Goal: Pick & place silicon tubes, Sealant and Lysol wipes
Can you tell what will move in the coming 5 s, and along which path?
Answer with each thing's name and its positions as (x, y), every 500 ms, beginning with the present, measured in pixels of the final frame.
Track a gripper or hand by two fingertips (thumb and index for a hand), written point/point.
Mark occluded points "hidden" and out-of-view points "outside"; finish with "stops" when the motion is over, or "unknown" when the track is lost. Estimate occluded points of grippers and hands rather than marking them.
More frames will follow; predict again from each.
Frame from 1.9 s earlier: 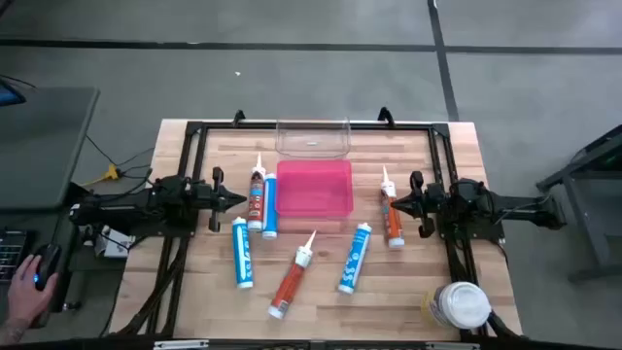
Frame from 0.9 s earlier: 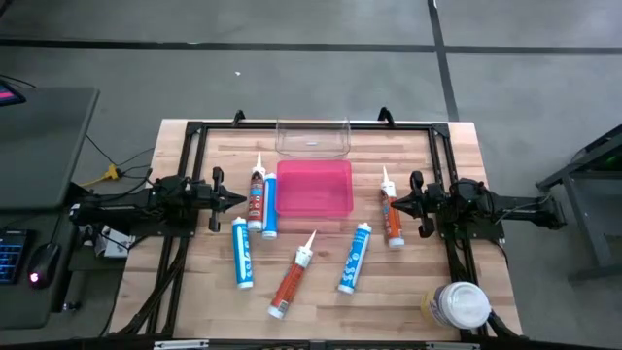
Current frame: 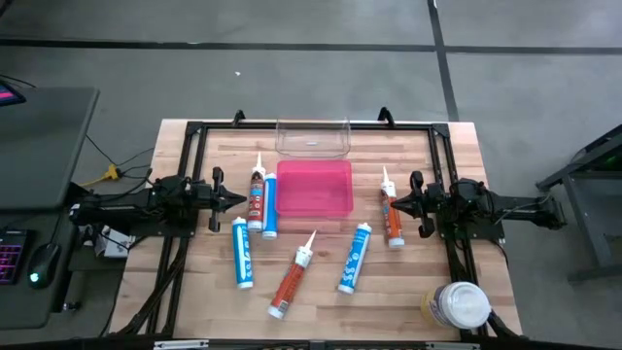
robot's left gripper: (247, 200)/(247, 200) (247, 200)/(247, 200) (247, 200)/(247, 200) (247, 198)/(247, 199) (245, 186)/(245, 186) (235, 167)/(236, 167) (249, 179)/(250, 179) (246, 186)/(256, 187) (246, 185)/(260, 188) (249, 189)/(263, 191) (248, 192)/(262, 195)

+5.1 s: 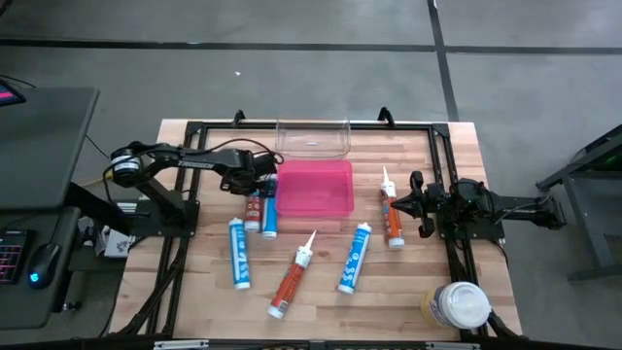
red sealant tube with white nozzle: (255, 197) (249, 197) (246, 197) (247, 197) (246, 195) (248, 184) (254, 160) (273, 142) (278, 138) (287, 130) (287, 115)
blue silicone tube: (239, 254) (219, 257) (206, 260) (204, 260) (209, 260) (217, 259) (226, 258) (236, 258) (245, 257) (255, 256) (259, 256)
robot's left gripper: (247, 193)/(262, 196) (240, 194)/(254, 198) (241, 197)/(252, 201) (240, 199)/(249, 203) (242, 195)/(251, 200) (243, 186)/(252, 191) (255, 154)/(264, 159) (277, 136)/(284, 144) (283, 132)/(290, 142) (292, 124)/(298, 135) (284, 105)/(293, 112)

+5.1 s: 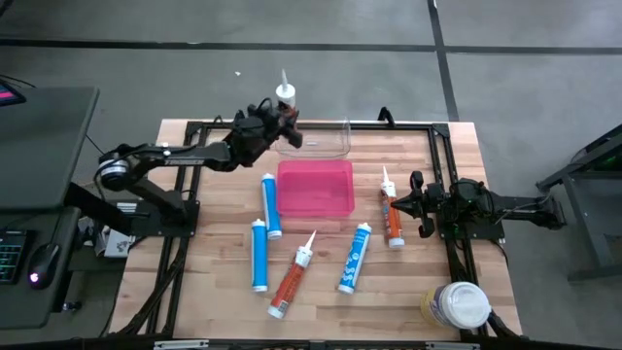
red sealant tube with white nozzle: (288, 111) (294, 103) (294, 109) (294, 113) (294, 114) (294, 115) (301, 122) (307, 129) (311, 138) (315, 146) (317, 150)
robot's left gripper: (287, 103)/(298, 108) (291, 96)/(302, 99) (291, 102)/(301, 104) (289, 104)/(299, 107) (288, 105)/(298, 108) (289, 106)/(299, 108) (286, 104)/(304, 109) (286, 105)/(304, 109) (287, 105)/(303, 110) (295, 100)/(311, 108) (313, 100)/(326, 114)

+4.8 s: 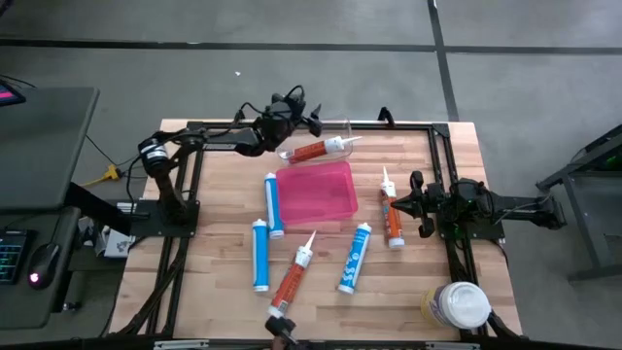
robot's left gripper: (307, 95)/(322, 105) (305, 116)/(316, 130) (294, 152)/(306, 164) (282, 195)/(295, 205) (278, 231)/(293, 239) (288, 251)/(302, 259) (288, 251)/(302, 261) (291, 255)/(305, 264) (289, 256)/(304, 266) (289, 257)/(305, 267) (290, 261)/(305, 272)

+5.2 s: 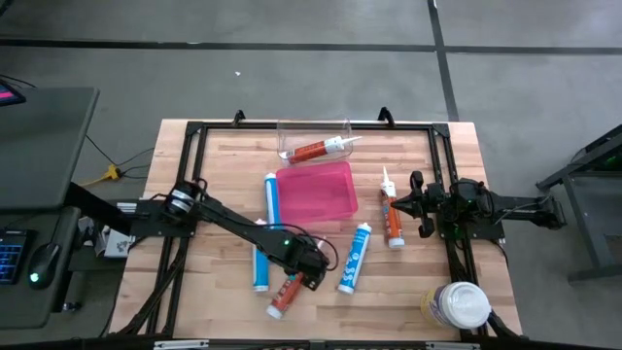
red sealant tube with white nozzle: (294, 281) (293, 280) (291, 279) (292, 279) (294, 278) (305, 269) (327, 245) (348, 218) (354, 198) (341, 177) (317, 155)
robot's left gripper: (292, 264)/(307, 275) (290, 266)/(304, 278) (290, 265)/(304, 278) (292, 267)/(301, 275) (293, 267)/(301, 276) (310, 262)/(317, 272) (332, 232)/(340, 244) (351, 203)/(359, 215) (372, 189)/(378, 201) (348, 171)/(351, 183) (324, 141)/(326, 154)

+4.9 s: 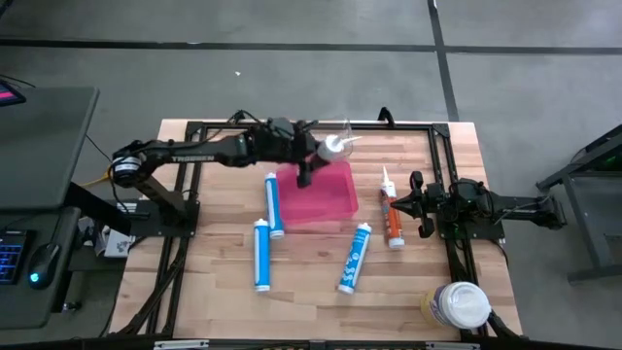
red sealant tube with white nozzle: (320, 158) (308, 139) (304, 118) (308, 118) (311, 128) (310, 136) stops
hand on the left: outside outside outside (260, 346)/(267, 329) (270, 343)/(276, 332) (276, 345)/(275, 336) (278, 345)/(275, 337) outside outside outside outside
hand on the right: outside outside (249, 348)/(240, 342) (275, 343)/(268, 328) (286, 343)/(277, 328) (289, 345)/(278, 330) (291, 345)/(279, 332) outside outside outside outside
robot's left gripper: (328, 147)/(329, 160) (316, 128)/(317, 141) (311, 111)/(312, 123) (316, 113)/(317, 124) (317, 124)/(317, 135) (316, 134)/(317, 144) (316, 130)/(317, 147) (316, 128)/(318, 144) (322, 123)/(324, 136) (340, 151)/(340, 153) (349, 180)/(349, 180)

